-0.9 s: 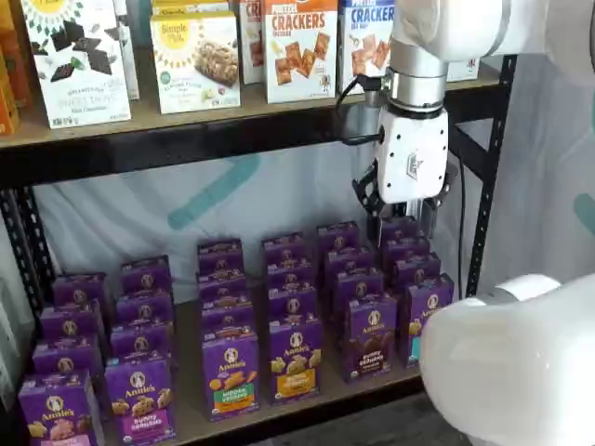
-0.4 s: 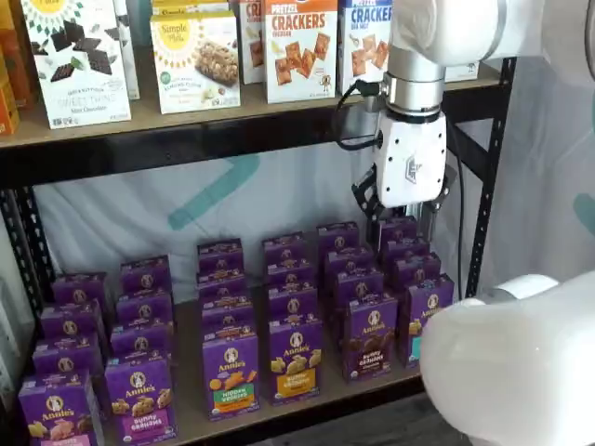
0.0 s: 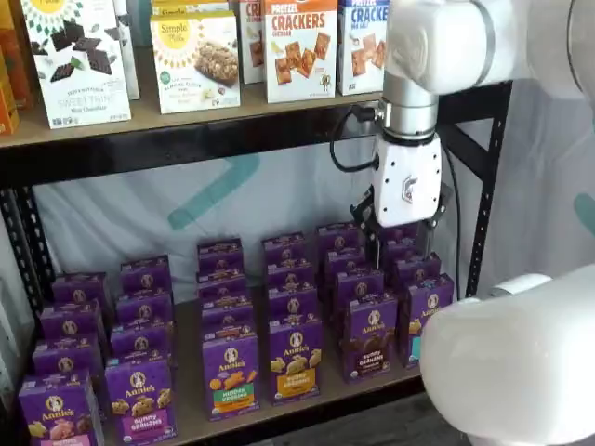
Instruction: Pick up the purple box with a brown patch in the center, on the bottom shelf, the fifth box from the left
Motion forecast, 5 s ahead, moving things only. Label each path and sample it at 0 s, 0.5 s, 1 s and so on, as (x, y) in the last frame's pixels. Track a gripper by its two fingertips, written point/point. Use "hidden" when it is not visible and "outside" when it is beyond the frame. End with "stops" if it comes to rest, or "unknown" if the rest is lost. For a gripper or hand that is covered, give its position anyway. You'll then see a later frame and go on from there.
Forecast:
robot gripper: (376, 269)/(427, 259) (370, 291)/(419, 281) (362, 313)/(409, 303) (362, 329)/(407, 319) (360, 341)/(404, 332) (358, 346)/(400, 335) (358, 344)/(398, 334) (356, 334)/(395, 324) (354, 323)/(392, 314) (353, 314)/(390, 306) (354, 309)/(388, 301)

